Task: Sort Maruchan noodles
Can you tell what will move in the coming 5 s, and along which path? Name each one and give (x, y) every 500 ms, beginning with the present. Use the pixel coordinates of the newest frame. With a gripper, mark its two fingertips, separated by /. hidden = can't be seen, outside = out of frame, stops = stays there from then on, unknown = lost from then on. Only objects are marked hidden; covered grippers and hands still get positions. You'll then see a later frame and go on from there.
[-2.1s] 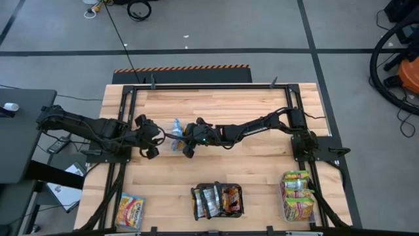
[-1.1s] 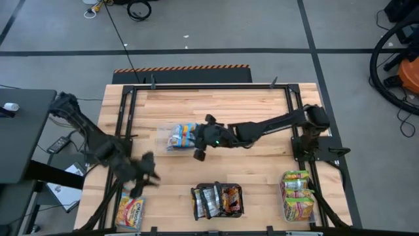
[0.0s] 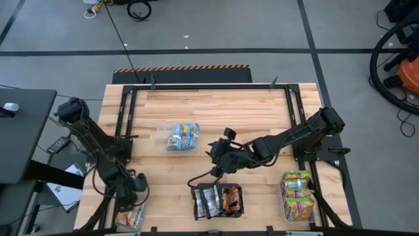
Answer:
blue Maruchan noodle packet: (130, 212) (131, 213) (132, 211) (154, 173) (158, 147) (157, 139) (159, 139) (162, 138) (162, 138) (161, 137) (157, 137)
robot's left gripper: (133, 195)/(133, 202) (136, 196)/(134, 203) (135, 201)/(135, 201) (154, 174)/(154, 174) (152, 144)/(152, 144) (159, 128)/(159, 128) (164, 138)/(164, 138) (153, 139)/(153, 139) (152, 137)/(150, 139) (155, 137)/(153, 141) (148, 137)/(146, 142)
robot's right gripper: (206, 152)/(209, 145) (207, 155)/(209, 148) (209, 157)/(211, 150) (213, 162)/(214, 155) (223, 161)/(224, 154) (221, 151)/(223, 145) (224, 159)/(226, 152) (224, 159)/(226, 152) (221, 156)/(224, 150) (205, 133)/(208, 127) (198, 134)/(201, 128)

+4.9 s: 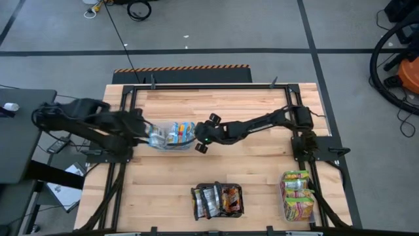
clear plastic bin: (172, 137) (164, 137) (156, 138) stops
blue Maruchan noodle packet: (158, 136) (150, 138) (144, 138) stops
blue Maruchan noodle packet: (174, 134) (164, 135) (160, 136) stops
blue Maruchan noodle packet: (182, 134) (172, 135) (166, 136) stops
blue Maruchan noodle packet: (189, 134) (180, 135) (173, 136) stops
robot's left gripper: (149, 138)/(148, 143) (151, 133)/(150, 138) (160, 130)/(158, 136) (170, 135)/(170, 140) (170, 133)/(170, 137) (161, 131)/(161, 136) (163, 137)/(163, 142) stops
robot's right gripper: (198, 133)/(200, 128) (186, 137)/(188, 132) (181, 141)/(183, 136) (202, 145)/(203, 140) (247, 135)/(247, 133) (260, 139)/(259, 137) (262, 132)/(262, 130) stops

